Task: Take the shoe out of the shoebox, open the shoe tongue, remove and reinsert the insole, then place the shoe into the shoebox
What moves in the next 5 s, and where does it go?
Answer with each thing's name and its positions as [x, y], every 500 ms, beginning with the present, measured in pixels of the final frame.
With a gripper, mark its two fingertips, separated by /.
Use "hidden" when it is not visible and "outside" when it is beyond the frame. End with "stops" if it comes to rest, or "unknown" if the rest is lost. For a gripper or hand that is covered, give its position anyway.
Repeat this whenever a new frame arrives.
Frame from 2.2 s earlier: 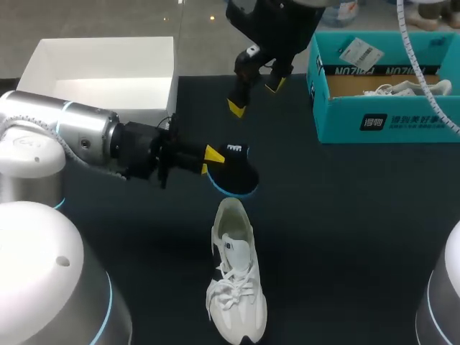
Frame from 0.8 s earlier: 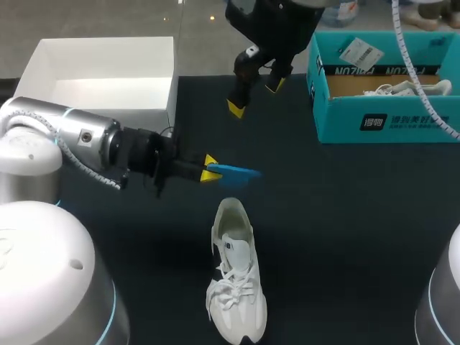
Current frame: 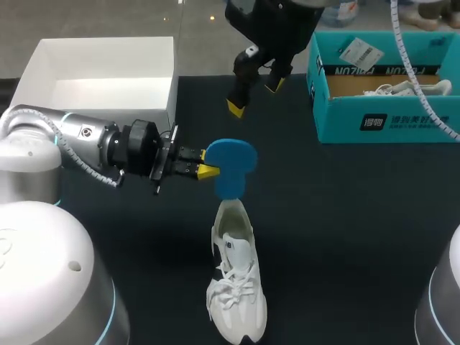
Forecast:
black and blue insole: [231, 165] [228, 157] [226, 148] [222, 142] [220, 144] [219, 144] [220, 143] [222, 137] [222, 136] [222, 136] [218, 128]
robot's left gripper: [220, 166]/[220, 169] [220, 160]/[219, 163] [214, 147]/[213, 148] [210, 146]/[209, 147] [209, 145]/[209, 146] [207, 141]/[206, 141] [214, 135]/[214, 134] [213, 129]/[213, 128] stops
robot's right gripper: [237, 114]/[268, 91] [237, 114]/[269, 91] [237, 114]/[269, 91] [237, 114]/[269, 91] [237, 114]/[269, 91] [237, 114]/[269, 91] [237, 114]/[269, 91] [237, 114]/[269, 91] [234, 124]/[268, 101] [238, 127]/[275, 103] [240, 126]/[276, 103]

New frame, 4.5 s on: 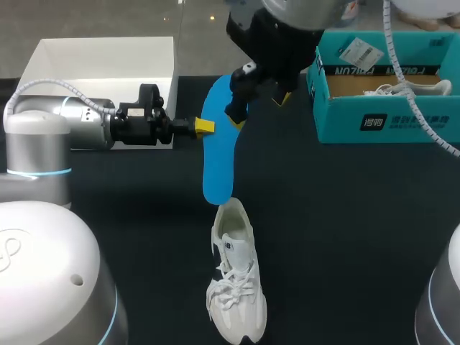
black and blue insole: [222, 136] [218, 128] [214, 120] [212, 123] [213, 133] [213, 125] [210, 124] [204, 143] [203, 148] [202, 156] [200, 164]
robot's left gripper: [214, 129]/[214, 128] [214, 129]/[214, 128] [213, 116]/[213, 115] [201, 125]/[201, 126] [203, 138]/[203, 139] [204, 133]/[203, 135] [200, 129]/[200, 132] [193, 151]/[193, 154] [193, 151]/[193, 154] [199, 145]/[198, 148] [187, 154]/[187, 157]

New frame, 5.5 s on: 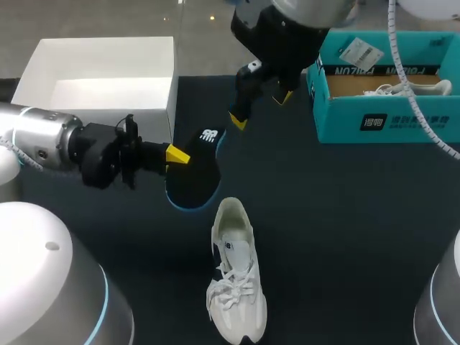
black and blue insole: [196, 172] [195, 167] [190, 165] [200, 160] [206, 158] stops
robot's left gripper: [187, 161]/[187, 164] [189, 155]/[189, 158] [178, 154]/[178, 155] [192, 154]/[192, 155] [196, 153]/[196, 155] stops
robot's right gripper: [240, 126]/[276, 103] [240, 126]/[276, 103] [240, 126]/[276, 103] [240, 126]/[276, 103] [240, 126]/[275, 103] [237, 124]/[272, 101] [239, 124]/[273, 111] [251, 126]/[278, 119] [246, 132]/[264, 131] [231, 143]/[243, 144] [212, 152]/[222, 154]

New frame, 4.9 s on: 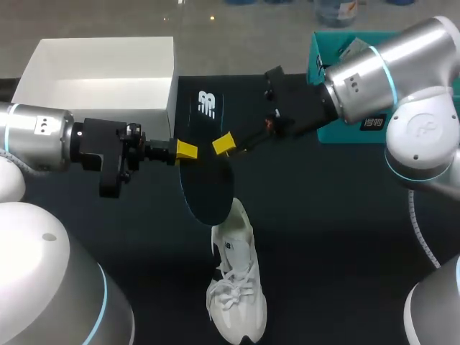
black and blue insole: [206, 157] [206, 157] [212, 156] [219, 154] [227, 153] stops
robot's left gripper: [196, 153]/[196, 155] [196, 153]/[196, 155] [196, 153]/[196, 155] [197, 155]/[195, 161] [178, 161]/[169, 189] [170, 164]/[161, 192] [170, 164]/[161, 192] [160, 160]/[150, 194] [145, 175]/[127, 217] [131, 193]/[110, 234] [138, 195]/[115, 237]
robot's right gripper: [214, 150]/[224, 152] [212, 155]/[220, 157] [212, 154]/[213, 154] [213, 152]/[213, 152] [232, 152]/[232, 152] stops

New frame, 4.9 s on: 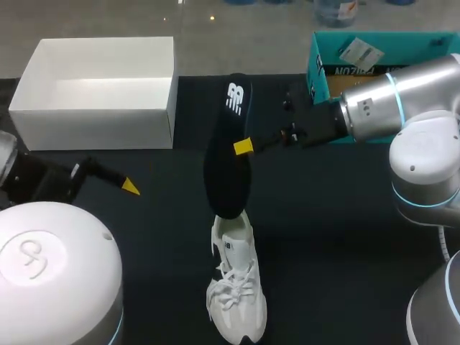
black and blue insole: [229, 150] [229, 150] [229, 150] [230, 152] [226, 160] [220, 169] [219, 175] [222, 167] [233, 161] [237, 169] [241, 177]
robot's left gripper: [136, 195]/[114, 236] [131, 197]/[110, 238] [125, 205]/[105, 244] stops
robot's right gripper: [235, 151]/[235, 151] [235, 151]/[235, 151] [235, 150]/[235, 151] [237, 152]/[237, 152] [232, 163]/[232, 163] [227, 169]/[227, 169] [224, 179]/[225, 179] [227, 167]/[227, 167] [240, 162]/[240, 162] [246, 176]/[247, 176] [249, 175]/[250, 175]

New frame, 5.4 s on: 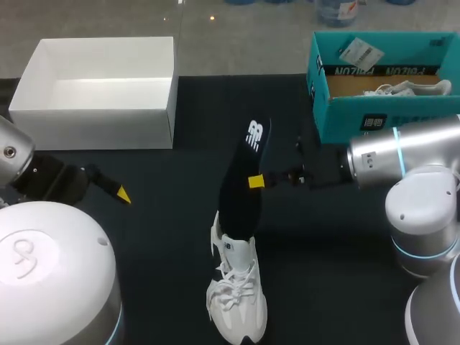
black and blue insole: [244, 183] [241, 173] [238, 169] [235, 180] [233, 191] [233, 207] [233, 215] [234, 219] [234, 220] [233, 227] [231, 239]
robot's right gripper: [250, 184]/[250, 184] [249, 172]/[250, 171] [241, 170]/[241, 170] [239, 184]/[239, 184] [238, 194]/[238, 194] [238, 214]/[239, 214] [236, 229]/[236, 229] [231, 216]/[237, 215] [237, 210]/[241, 209] [236, 219]/[236, 219] [232, 240]/[232, 240]

